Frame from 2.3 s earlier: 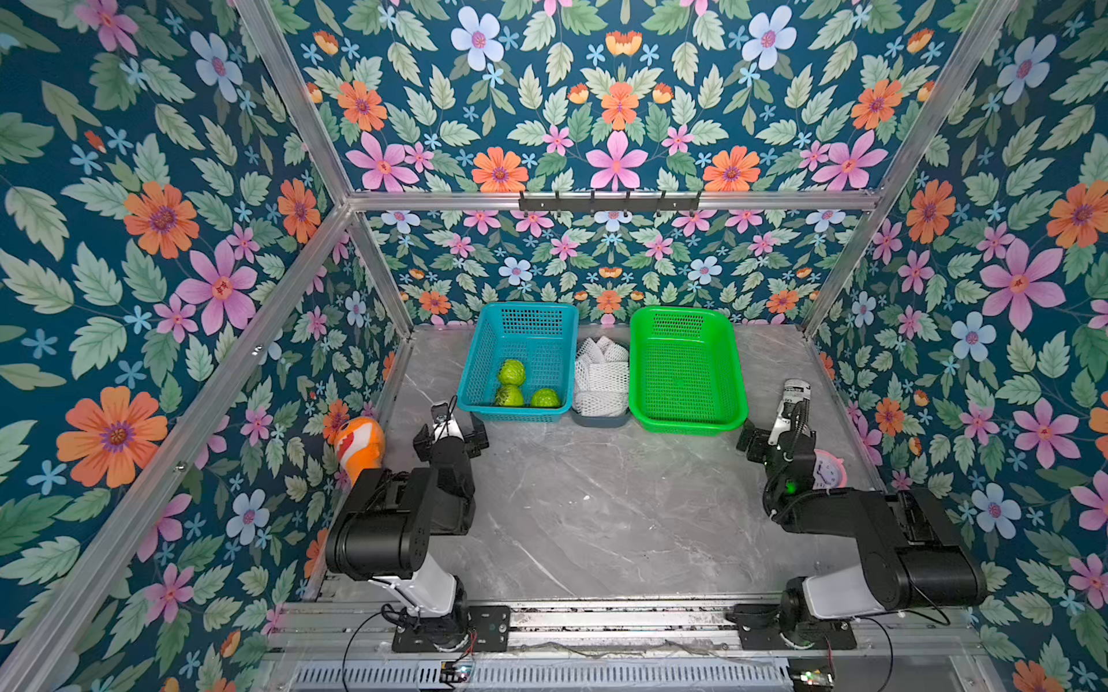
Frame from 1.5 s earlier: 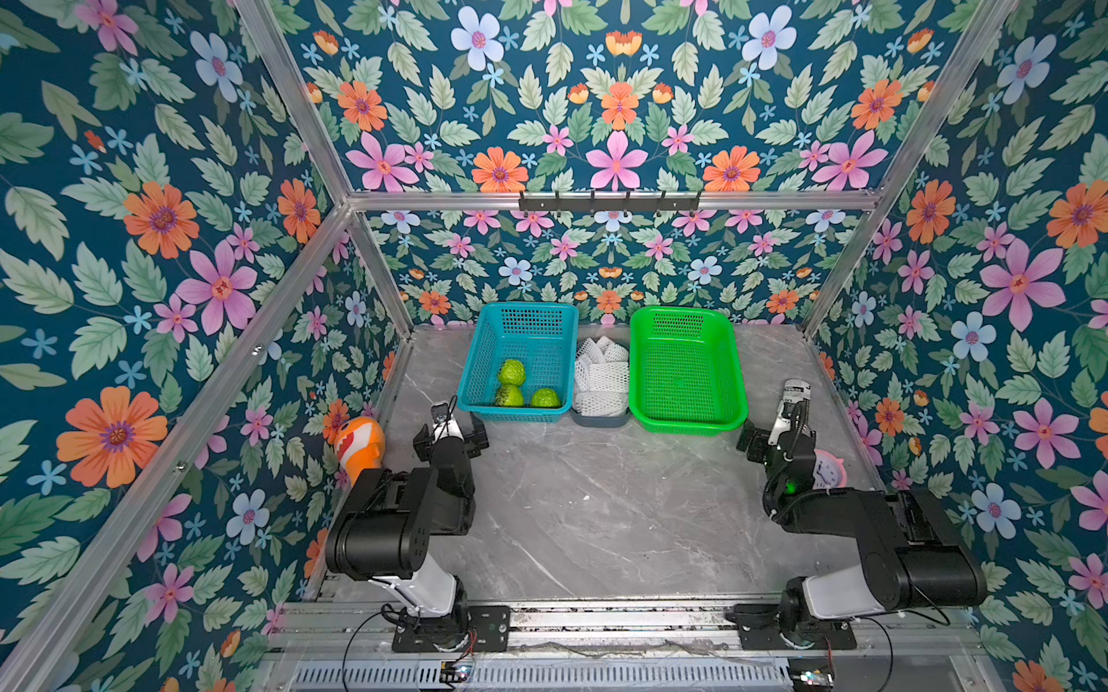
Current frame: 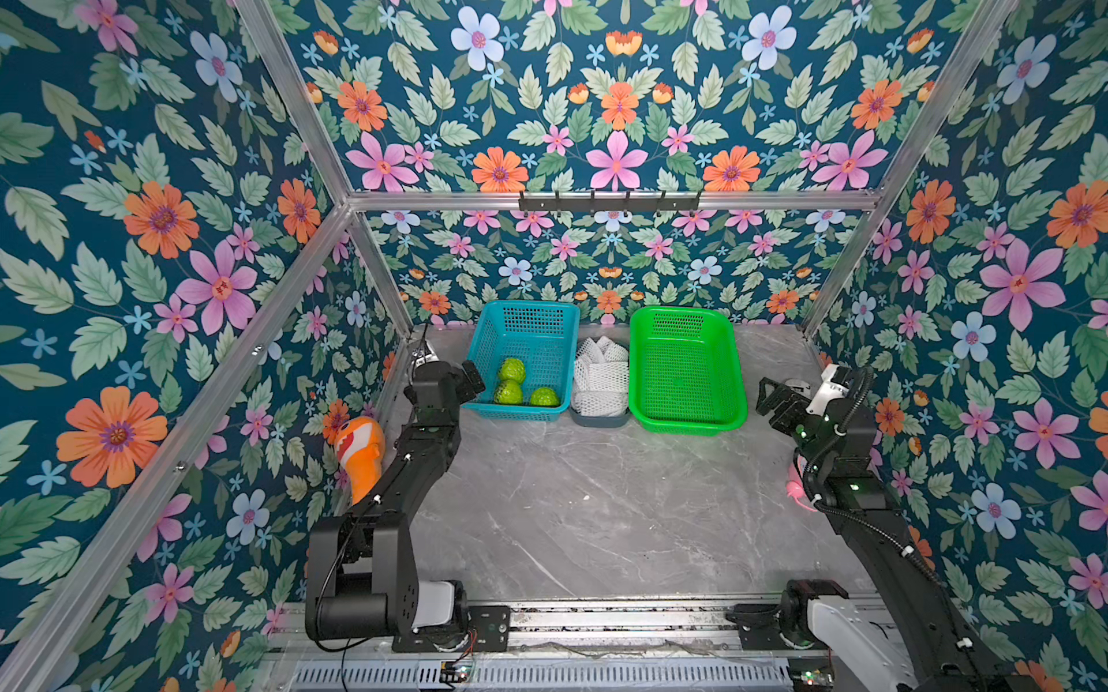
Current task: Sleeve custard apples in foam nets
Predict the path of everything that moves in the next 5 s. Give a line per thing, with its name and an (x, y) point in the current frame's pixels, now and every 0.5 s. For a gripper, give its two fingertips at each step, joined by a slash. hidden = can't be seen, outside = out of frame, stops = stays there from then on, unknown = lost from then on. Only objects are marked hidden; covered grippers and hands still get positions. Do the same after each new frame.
left gripper: (421, 368)/(471, 362) (483, 341)/(518, 336) (502, 360)/(535, 355) (502, 367)/(531, 363) (513, 373)/(538, 371) (540, 377)/(563, 379) (568, 380)/(589, 386) (590, 436)/(610, 446) (599, 473)/(623, 482) (598, 478)/(628, 486) (587, 462)/(619, 471)
right gripper: (764, 382)/(788, 400) (717, 388)/(743, 405) (701, 403)/(725, 417) (699, 403)/(723, 417) (698, 404)/(722, 418) (699, 407)/(723, 421) (699, 409)/(724, 423) (699, 414)/(724, 428) (699, 417)/(724, 430) (699, 417)/(724, 431) (692, 410)/(715, 423)

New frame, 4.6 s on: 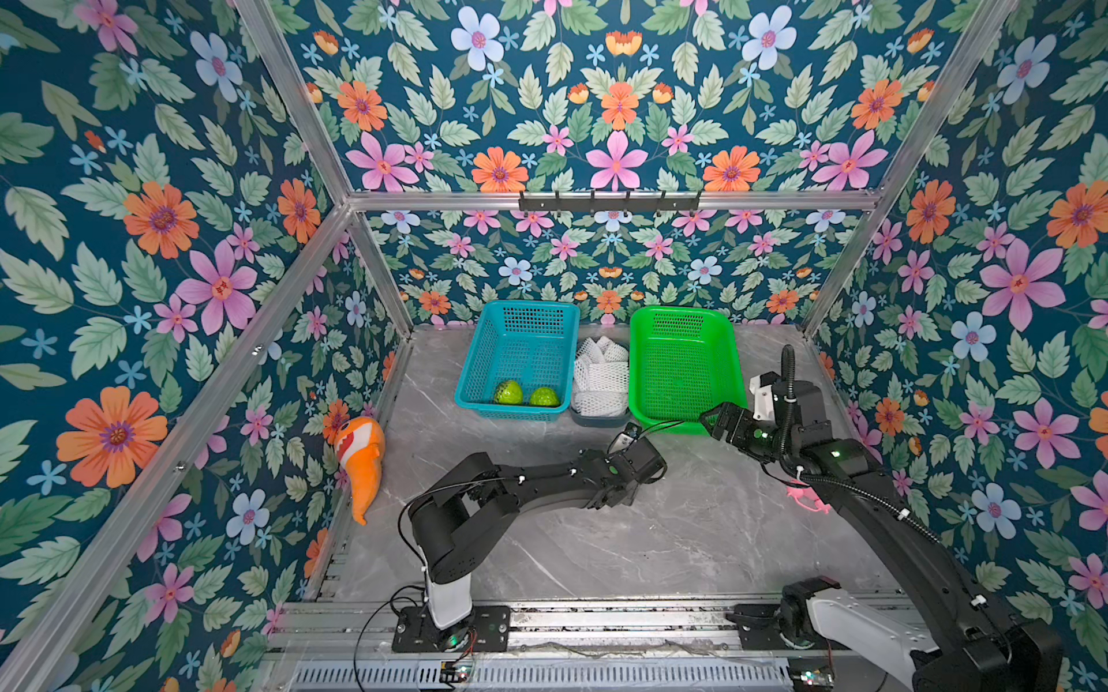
white foam net: (602, 377) (602, 377) (602, 377) hidden hidden hidden hidden hidden hidden (619, 385) (625, 375)
left gripper: (597, 477)/(628, 486) (585, 458)/(616, 467) (573, 439)/(604, 449) (551, 429)/(583, 439) (524, 427)/(556, 436) (508, 425)/(540, 434) (508, 425)/(541, 433) (509, 424)/(542, 432) (536, 397)/(553, 416) (562, 375)/(565, 403) (583, 370)/(574, 401)
right gripper: (699, 417)/(724, 431) (690, 408)/(713, 421) (681, 400)/(702, 411) (652, 394)/(674, 401) (610, 390)/(633, 391) (586, 388)/(609, 386) (587, 388)/(607, 386) (589, 388)/(606, 386) (612, 385)/(620, 388) (632, 380)/(634, 386) (641, 367)/(642, 373)

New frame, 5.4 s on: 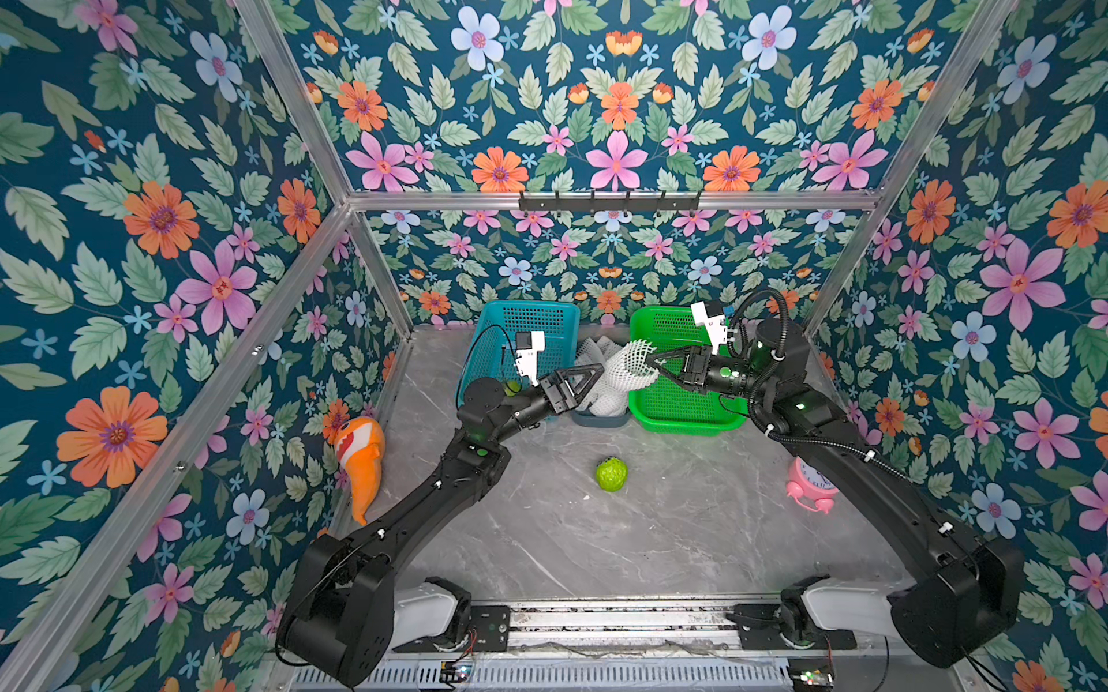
white foam net: (630, 367) (628, 362) (627, 360) (627, 358) (625, 358) (624, 357) (623, 355) (612, 341) (601, 326) stops
left gripper: (601, 367)/(582, 400) (601, 362)/(583, 394) (601, 363)/(586, 389) (601, 366)/(589, 389) (599, 367)/(591, 381) (598, 364)/(593, 373) (596, 361)/(594, 366) (586, 349)/(584, 354) (575, 338)/(575, 343) stops
right gripper: (648, 356)/(649, 362) (643, 351)/(645, 356) (642, 348)/(644, 353) (642, 345)/(644, 350) (642, 346)/(644, 351) (644, 345)/(647, 351) (647, 343)/(650, 351) (648, 349)/(651, 365) (624, 342)/(611, 359) (617, 336)/(604, 352) (616, 333)/(608, 346)

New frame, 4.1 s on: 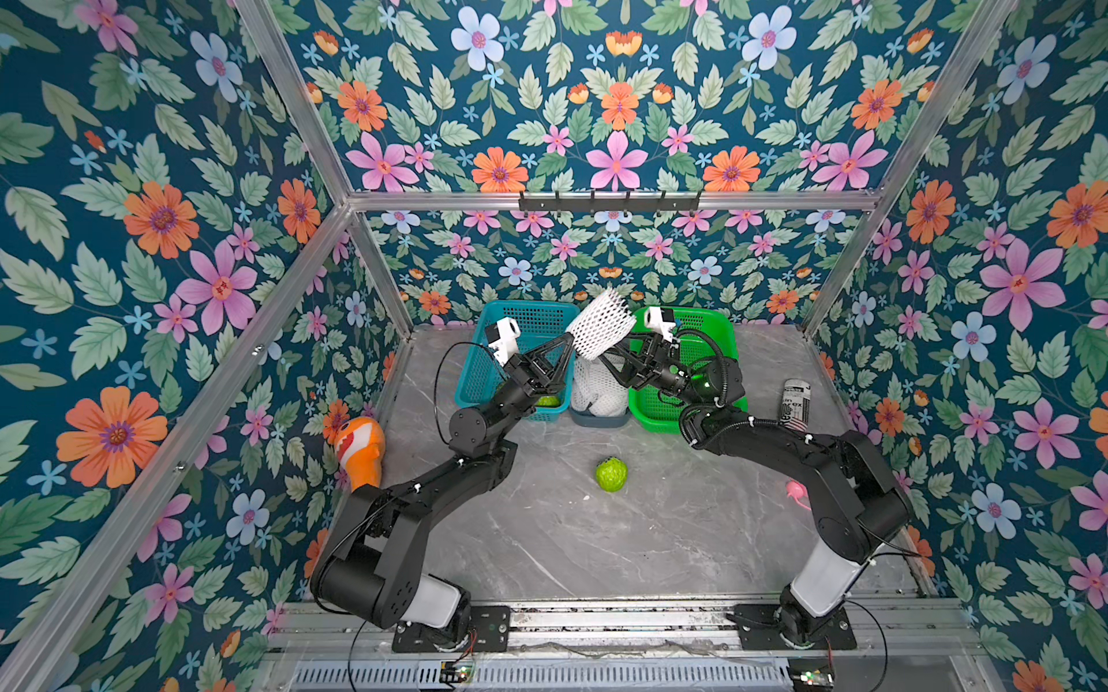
white foam net: (599, 324) (598, 322) (597, 320) (596, 318) (596, 320) (602, 329) (609, 356) (608, 377) (609, 394) (609, 407) (611, 424)
left gripper: (573, 336)/(573, 341) (574, 339)/(575, 344) (575, 341)/(577, 347) (576, 344)/(578, 349) (576, 343)/(578, 348) (585, 355)/(585, 360) (591, 379)/(591, 385) (594, 400)/(594, 405) (594, 413)/(594, 419) (594, 427)/(594, 432) (595, 441)/(595, 446)
right gripper: (618, 339)/(601, 356) (617, 336)/(605, 351) (616, 332)/(609, 345) (615, 329)/(613, 339) (615, 332)/(613, 339) (621, 339)/(620, 344) (624, 369)/(623, 374) (630, 379)/(630, 384) (630, 398)/(630, 403) (627, 407)/(627, 412) (627, 424)/(627, 429)

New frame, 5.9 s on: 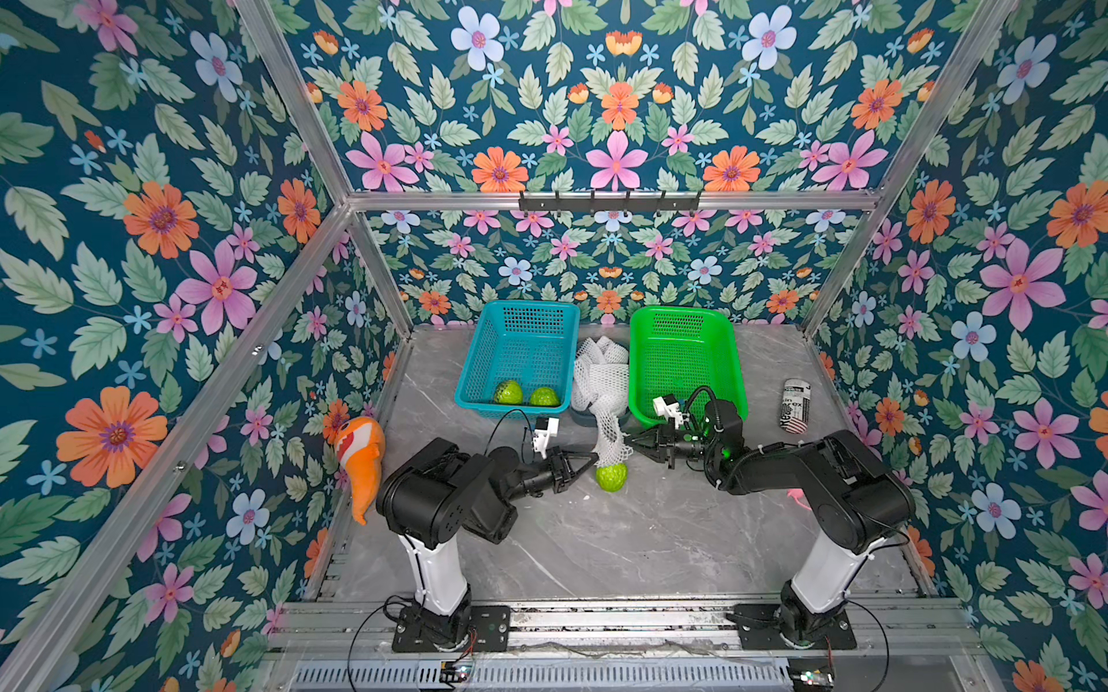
white foam net: (611, 439) (611, 445) (611, 443) (611, 444) (613, 450) (613, 453) (613, 455) (615, 455) (615, 458) (614, 462) (613, 470)
left gripper: (597, 453)/(597, 458) (594, 458)/(594, 464) (595, 456)/(595, 461) (596, 459)/(596, 464) (596, 463)/(596, 468) (596, 465)/(596, 470) (596, 467)/(596, 472) (597, 464)/(597, 469) (596, 466)/(596, 471) (595, 468)/(595, 474) (593, 476)/(593, 482)
right gripper: (623, 438)/(623, 443) (627, 445)/(627, 450) (625, 442)/(625, 447) (626, 444)/(626, 449) (629, 450)/(629, 455) (630, 454)/(630, 459) (630, 457)/(630, 462) (630, 460)/(630, 465) (631, 461)/(631, 466) (632, 464)/(632, 469) (630, 474)/(630, 479)

